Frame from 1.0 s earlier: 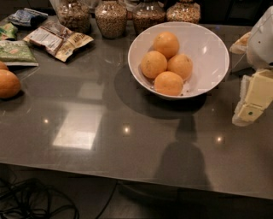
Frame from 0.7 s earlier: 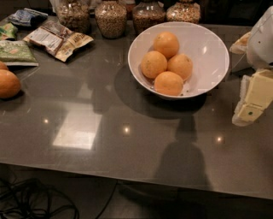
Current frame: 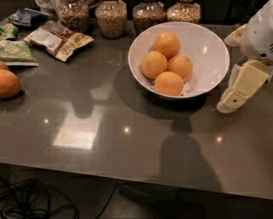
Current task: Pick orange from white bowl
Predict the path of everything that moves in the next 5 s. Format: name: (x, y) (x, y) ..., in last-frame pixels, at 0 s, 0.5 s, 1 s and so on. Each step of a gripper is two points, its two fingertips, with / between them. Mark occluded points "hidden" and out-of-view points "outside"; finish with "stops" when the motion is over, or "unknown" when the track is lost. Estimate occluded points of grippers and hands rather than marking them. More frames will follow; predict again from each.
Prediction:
robot gripper: (221, 109)/(226, 41) (201, 88)/(219, 32) (189, 76)/(215, 29) (171, 60)/(198, 24) (154, 45)/(181, 18) (152, 41)/(179, 18) (151, 37)/(177, 18) (145, 40)/(170, 21) (141, 41)/(166, 24) (141, 41)/(166, 26) (146, 43)/(168, 30)

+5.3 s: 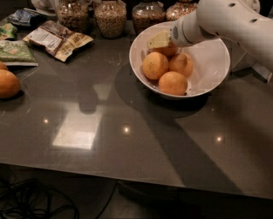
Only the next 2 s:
orange: (165, 44) (166, 45) (168, 45) (170, 42) (172, 36)
robot gripper: (149, 45)/(169, 32) (150, 45)/(168, 35) (152, 45)/(169, 36) (155, 42)/(171, 34) (157, 37)/(174, 28)

